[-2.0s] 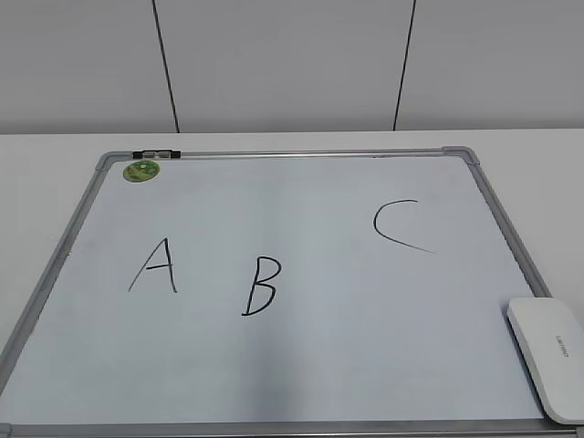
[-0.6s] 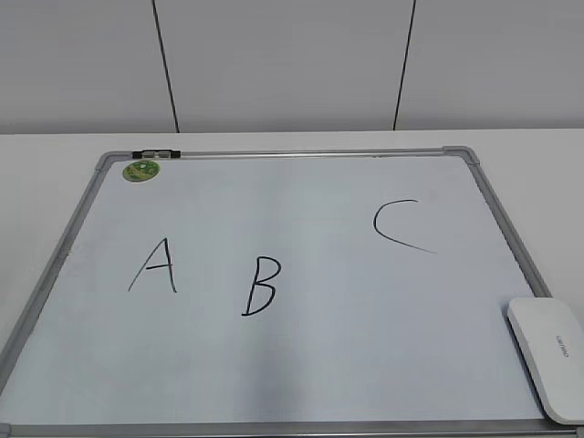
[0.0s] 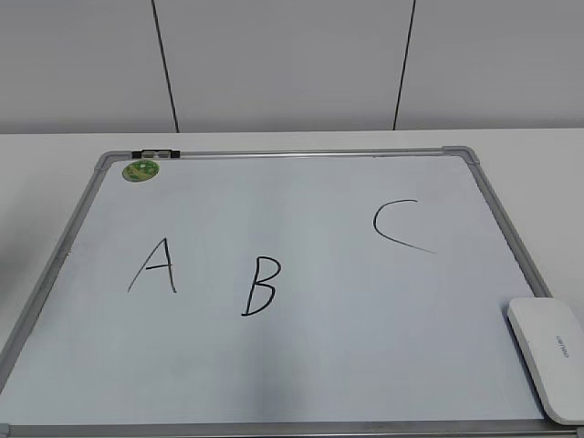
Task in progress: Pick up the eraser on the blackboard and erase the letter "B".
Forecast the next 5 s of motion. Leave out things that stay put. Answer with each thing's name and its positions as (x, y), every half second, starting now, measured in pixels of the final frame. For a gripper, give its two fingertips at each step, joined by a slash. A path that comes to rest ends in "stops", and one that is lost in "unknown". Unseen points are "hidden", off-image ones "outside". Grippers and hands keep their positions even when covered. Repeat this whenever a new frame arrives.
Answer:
robot's left gripper: outside/(3, 202) (17, 199)/(68, 203) (47, 231)/(89, 232) (61, 235)/(93, 233) (75, 237)/(95, 235) (80, 246)/(96, 244) (89, 247)/(95, 246) stops
robot's right gripper: outside outside outside outside outside outside outside outside outside outside (582, 333)/outside

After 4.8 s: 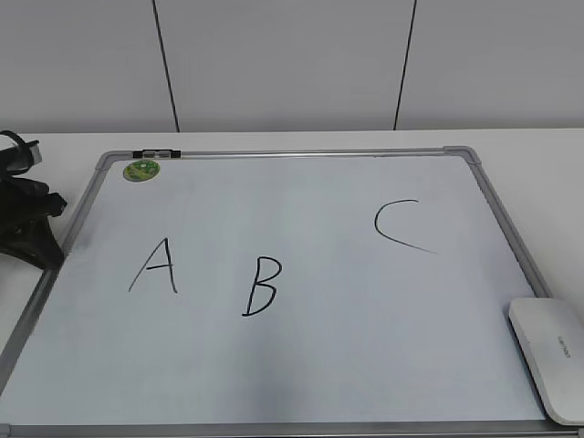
white board eraser: (552, 360) (553, 360) (553, 360) (555, 347) (559, 318) (485, 277) (374, 255) (334, 258) (313, 266) (269, 293) (247, 307)
robot's right gripper: outside (553, 346)/outside (529, 369)/outside (531, 367)/outside (539, 341)/outside (460, 272)/(509, 260) (338, 263)/(377, 244) (300, 264)/(335, 244) (295, 276)/(327, 254) (238, 320)/(269, 286) (225, 332)/(254, 294)

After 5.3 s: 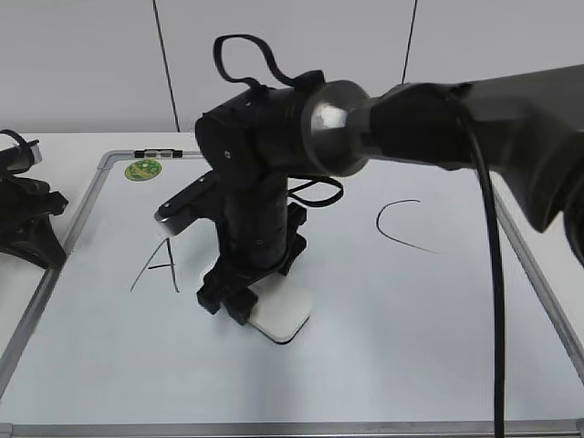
white board eraser: (256, 299) (321, 243) (369, 164) (434, 123) (546, 222) (525, 243) (506, 249) stops
robot's left gripper: (91, 247)/(94, 246) (91, 247)/(94, 246) (91, 246)/(94, 246) (92, 246)/(94, 246) (92, 246)/(95, 245) (93, 246)/(96, 245) (93, 245)/(96, 245) (93, 245)/(96, 245) (88, 246)/(104, 242) (67, 180)/(103, 173) (0, 84)/(42, 74)
robot's right gripper: (240, 318)/(270, 284) (304, 269)/(334, 242) (309, 201)/(342, 175) (409, 114)/(455, 93) (523, 214)/(579, 208) (497, 249)/(544, 247) (480, 250)/(523, 249) (476, 254)/(524, 253) (482, 189)/(533, 186) (507, 152)/(561, 149) outside

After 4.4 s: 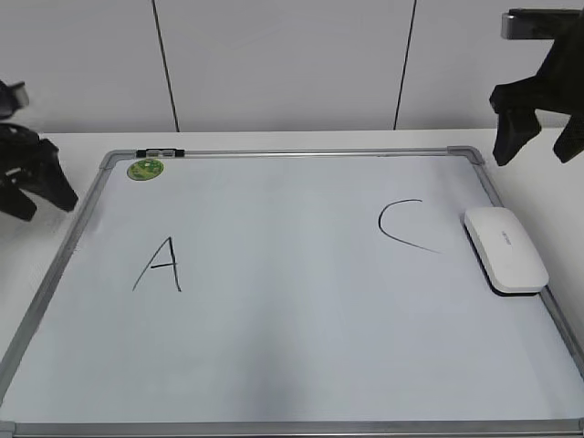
robot's left gripper: (72, 203)/(108, 196) (21, 111)/(62, 101) outside outside outside outside outside outside outside outside outside
robot's right gripper: (500, 161)/(553, 157) (557, 65)/outside outside outside outside outside outside outside outside outside outside

